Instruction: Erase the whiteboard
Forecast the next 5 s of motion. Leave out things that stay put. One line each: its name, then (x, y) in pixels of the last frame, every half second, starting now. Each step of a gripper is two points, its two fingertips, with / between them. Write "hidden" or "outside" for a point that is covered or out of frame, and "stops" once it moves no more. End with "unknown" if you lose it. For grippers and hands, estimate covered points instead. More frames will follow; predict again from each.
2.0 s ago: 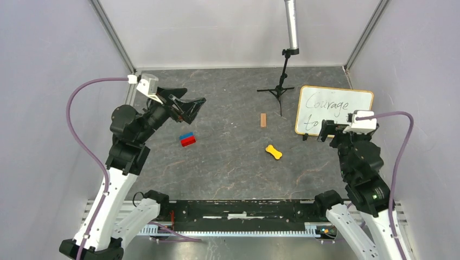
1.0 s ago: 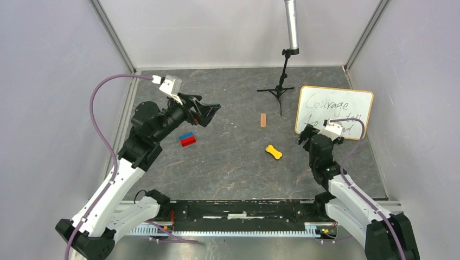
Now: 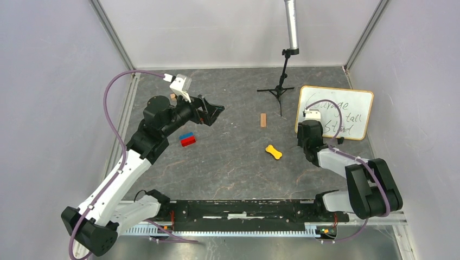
yellow-framed whiteboard: (334, 113) (334, 113) (323, 111) (308, 110) (295, 110) (290, 110) stops
yellow bone-shaped eraser: (274, 152) (274, 152) (274, 152) (274, 152) (274, 152) (274, 152) hidden hidden (280, 130) (281, 100) (275, 99)
robot's left gripper: (206, 100)/(223, 106) (207, 101)/(223, 107) (207, 101)/(223, 107) (207, 101)/(223, 107) (207, 101)/(223, 107) (207, 101)/(224, 107) (207, 101)/(224, 108) (208, 102)/(225, 108) (216, 105)/(231, 111) (221, 109)/(237, 112) (236, 95)/(250, 95)
robot's right gripper: (301, 136)/(308, 137) (303, 136)/(305, 137) (294, 135)/(296, 135) (281, 139)/(283, 139) (267, 141)/(273, 140) (268, 153)/(281, 146) (268, 157)/(277, 149) (271, 154)/(274, 151) (279, 134)/(283, 132) (279, 100)/(286, 99) (273, 100)/(279, 98)

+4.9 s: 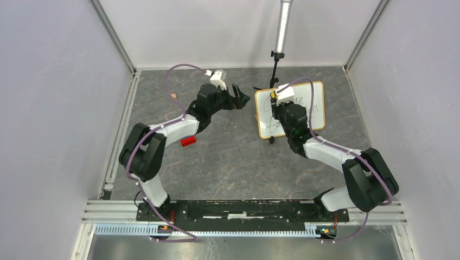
yellow bone-shaped eraser: (275, 99) hidden (277, 107) (277, 108) (277, 108) (276, 106) (267, 99) (274, 95) (274, 96) (272, 97) (276, 95)
robot's left gripper: (234, 97)/(249, 97) (246, 96)/(257, 98) (253, 98)/(260, 100) (255, 100)/(261, 101) stops
robot's right gripper: (273, 100)/(279, 98) (265, 101)/(283, 95) (275, 106)/(290, 101) (269, 111)/(282, 104) (271, 110)/(281, 105) (272, 106)/(277, 104) (263, 97)/(268, 95) (274, 92)/(280, 91) (271, 94)/(276, 94) (267, 97)/(273, 96) (278, 95)/(283, 94)

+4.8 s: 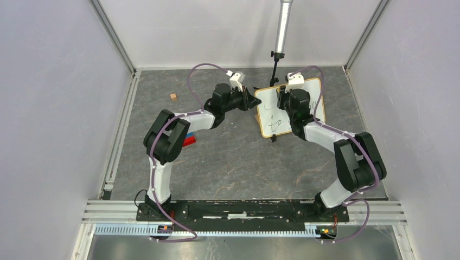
yellow bone-shaped eraser: (281, 94) (267, 96) (267, 98) (268, 97) (277, 94) (276, 95) (269, 98) (266, 102) (270, 104) (270, 105) (273, 102)
robot's right gripper: (280, 94)/(285, 94) (265, 97)/(270, 96) (265, 102)/(275, 100) (264, 99)/(271, 97) (272, 95)/(277, 94) (280, 93)/(285, 93) (269, 96)/(274, 95) (273, 103)/(278, 102) (266, 105)/(271, 104) (269, 105)/(274, 104) (274, 100)/(279, 99)

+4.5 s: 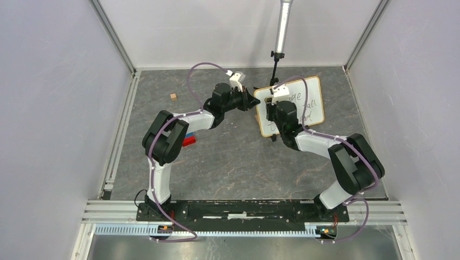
yellow bone-shaped eraser: (270, 105) (274, 102) (278, 98) (283, 96) (288, 97) (287, 97) (286, 98) (285, 98) (278, 94) (281, 96) (285, 100)
robot's right gripper: (268, 105)/(273, 104) (277, 99)/(282, 98) (301, 100)/(306, 100) (275, 94)/(280, 94) (285, 97)/(290, 97) (282, 99)/(294, 99) (284, 100)/(296, 99) (283, 97)/(294, 96) (274, 91)/(281, 90) (277, 93)/(295, 92) (279, 95)/(290, 102)

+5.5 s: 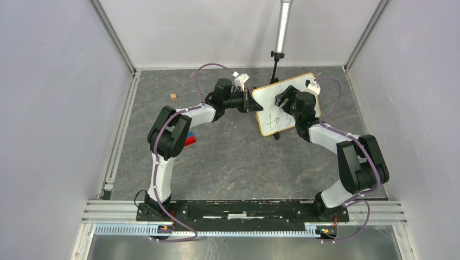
yellow bone-shaped eraser: (285, 101) (283, 96) (275, 91) (298, 88) (295, 90) (298, 94) (285, 98) (291, 99) (275, 93) (271, 90) (275, 88)
robot's right gripper: (278, 96)/(291, 102) (281, 93)/(288, 95) (273, 90)/(277, 90) (297, 87)/(301, 88) (295, 90)/(298, 90) (292, 91)/(295, 92) (284, 100)/(287, 100) (295, 97)/(298, 98) (267, 89)/(270, 89) (288, 85)/(291, 86) (276, 85)/(280, 85)

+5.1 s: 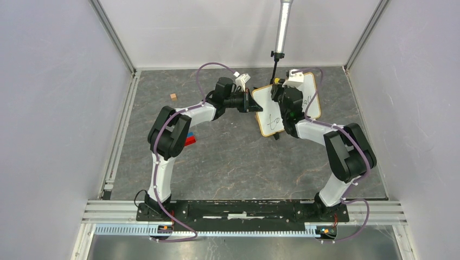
yellow bone-shaped eraser: (277, 87) (286, 96) (277, 112) (277, 113) (275, 113) (271, 112) (276, 115) (273, 119) (277, 119) (283, 118) (275, 119)
robot's right gripper: (277, 84)/(280, 84) (284, 95)/(288, 95) (272, 112)/(282, 111) (274, 112)/(282, 111) (275, 113)/(278, 113) (266, 110)/(269, 109) (280, 115)/(283, 116) (265, 122)/(268, 122) (278, 118)/(281, 118) (290, 118)/(293, 118) (270, 121)/(273, 121)

